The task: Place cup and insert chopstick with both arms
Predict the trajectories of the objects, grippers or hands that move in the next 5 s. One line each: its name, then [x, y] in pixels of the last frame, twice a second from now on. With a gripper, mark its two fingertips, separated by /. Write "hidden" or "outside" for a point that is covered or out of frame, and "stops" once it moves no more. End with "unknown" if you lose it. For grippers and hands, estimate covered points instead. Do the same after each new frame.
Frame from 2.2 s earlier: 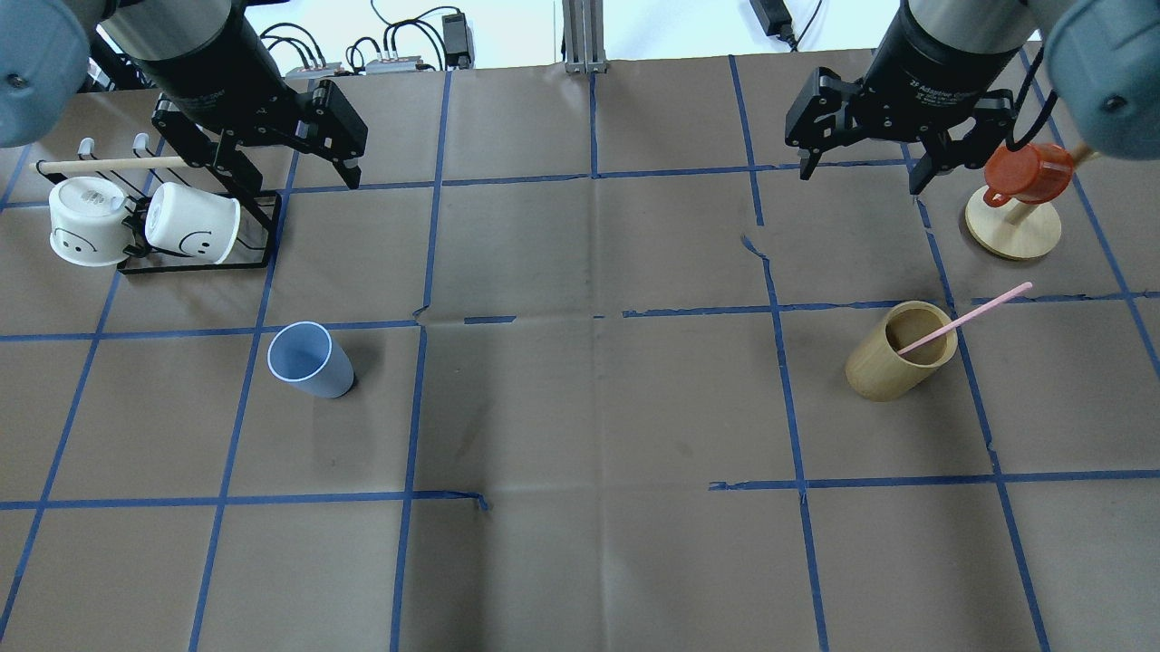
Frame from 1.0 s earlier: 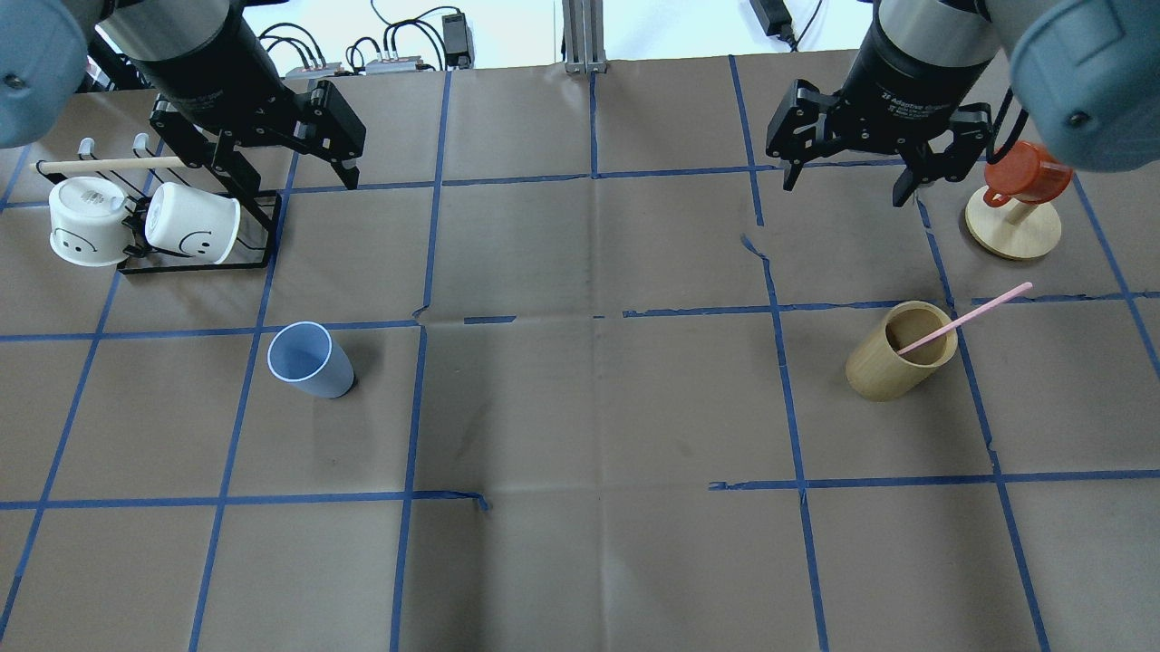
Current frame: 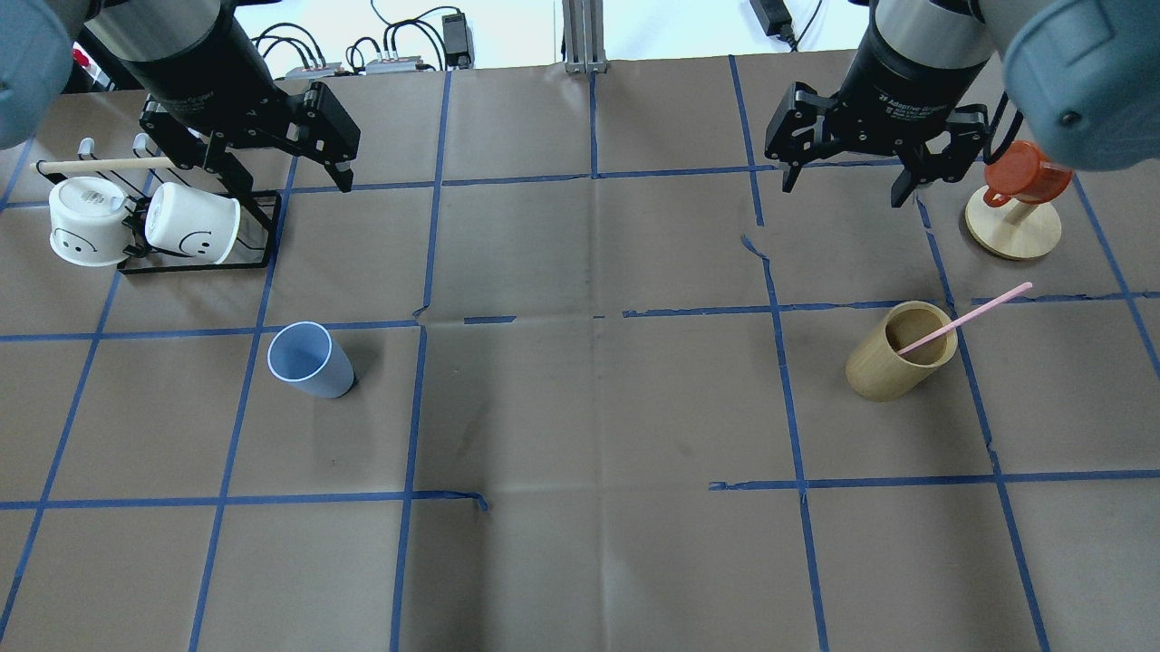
light blue cup: [312, 360] [312, 360] [312, 360] [312, 360] [312, 360] [312, 360] [312, 360] [312, 360] [312, 360] [318, 352] [379, 309]
robot's left gripper: [254, 190]/[346, 185] [254, 189]/[345, 183] [243, 187]/[333, 178] [237, 226]/[322, 215] [236, 281]/[314, 266] [249, 314]/[322, 301] [235, 329]/[305, 317] [237, 365]/[305, 354] [249, 369]/[304, 360] [279, 362]/[282, 361] [337, 311]/[341, 311]
robot's right gripper: [793, 183]/[891, 198] [793, 181]/[892, 196] [794, 181]/[893, 196] [793, 180]/[892, 195] [793, 179]/[892, 194] [800, 196]/[894, 189] [885, 223]/[954, 183] [964, 270]/[990, 208] [997, 303]/[988, 232] [988, 307]/[977, 235] [1003, 331]/[993, 260]

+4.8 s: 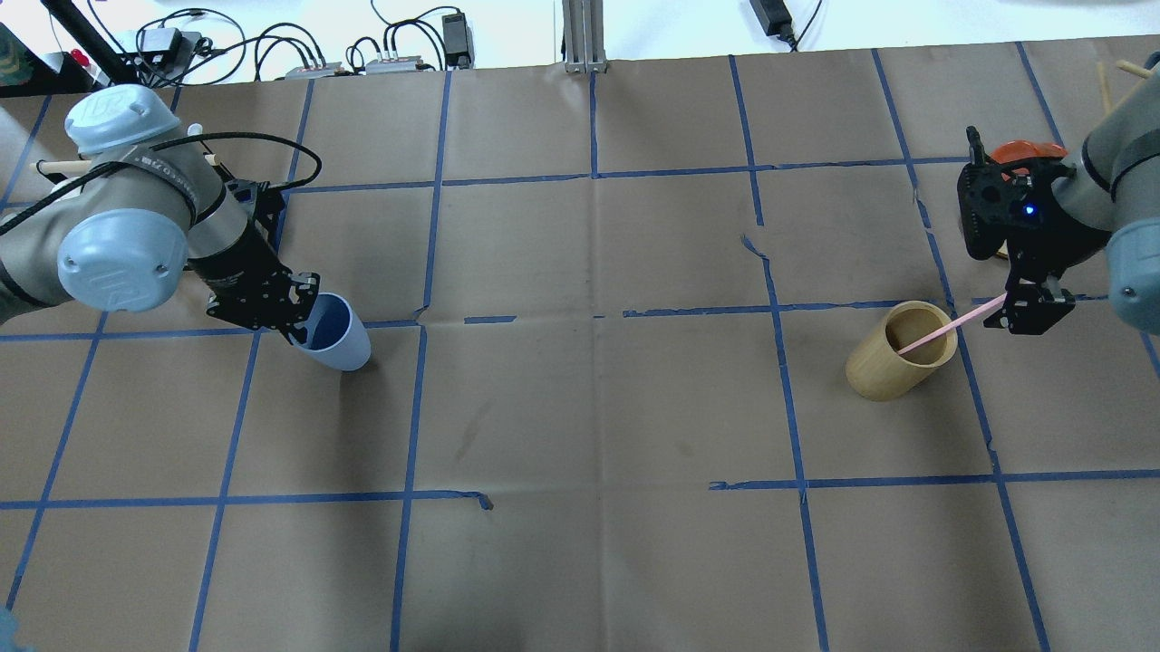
light blue cup: [332, 333] [443, 283] [520, 286] [574, 293] [588, 304] stops
pink chopstick: [952, 326] [952, 326] [952, 326] [952, 326] [951, 322] [949, 299] [954, 270] [958, 241] [928, 210] [854, 177] [748, 198]
tan bamboo holder: [901, 351] [901, 351] [901, 351] [901, 351] [899, 344] [889, 321] [882, 319] [874, 316] stops
robot's left gripper: [299, 339]/[303, 338] [419, 289]/[423, 288] [515, 293]/[518, 292] [545, 299]/[549, 299] [559, 310]/[565, 309] [540, 288]/[584, 278] [472, 247]/[546, 231] [374, 239]/[459, 229] [281, 233]/[372, 227] [270, 206]/[361, 202] [267, 206]/[358, 203]
robot's right gripper: [992, 321]/[982, 249] [1016, 338]/[1008, 274] [1016, 329]/[1013, 288] [1016, 326]/[1014, 288] [1012, 315]/[1011, 293] [1013, 299]/[1013, 292] [1016, 282]/[1016, 275] [1031, 241]/[1031, 234] [1053, 175]/[1054, 166] [965, 145]/[966, 137] [804, 183]/[807, 175]

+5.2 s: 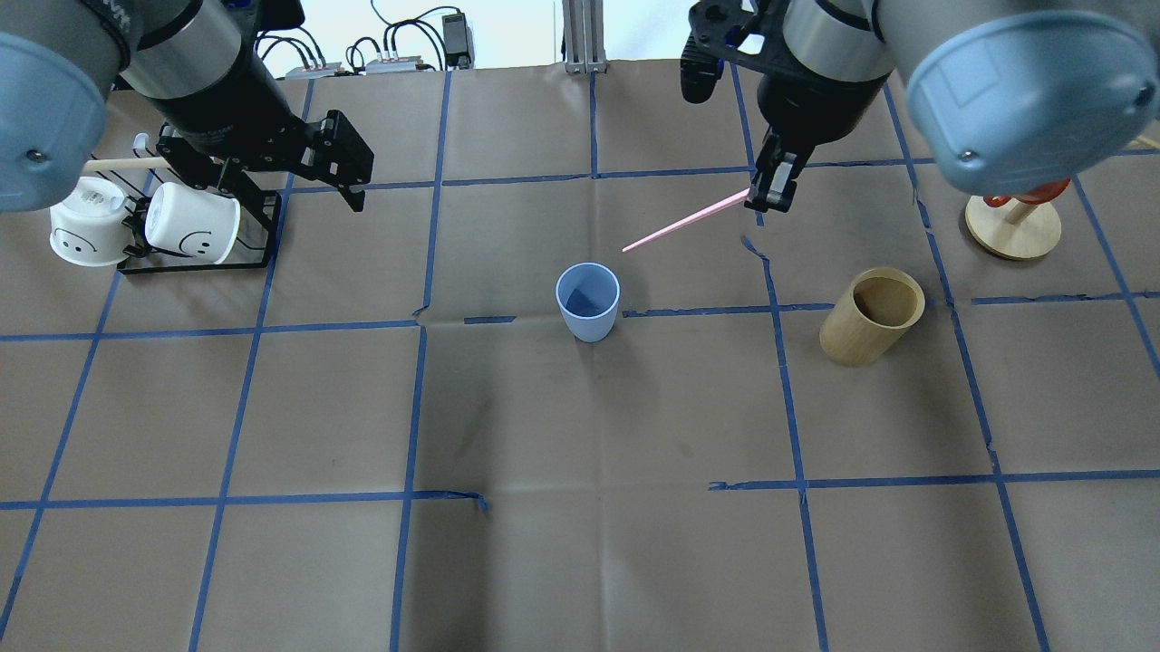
pink chopstick: [692, 219] [643, 244] [634, 252] [636, 259] [628, 291] [621, 283] stops
robot's right gripper: [760, 202]/[762, 195] [698, 225]/[700, 218] [691, 232]/[693, 225] [693, 237]/[695, 230] [694, 256]/[696, 247] [686, 267]/[703, 206] [680, 216]/[727, 156] [695, 190]/[774, 154] [741, 196]/[836, 183] [784, 228]/[880, 221] [810, 221]/[908, 219]

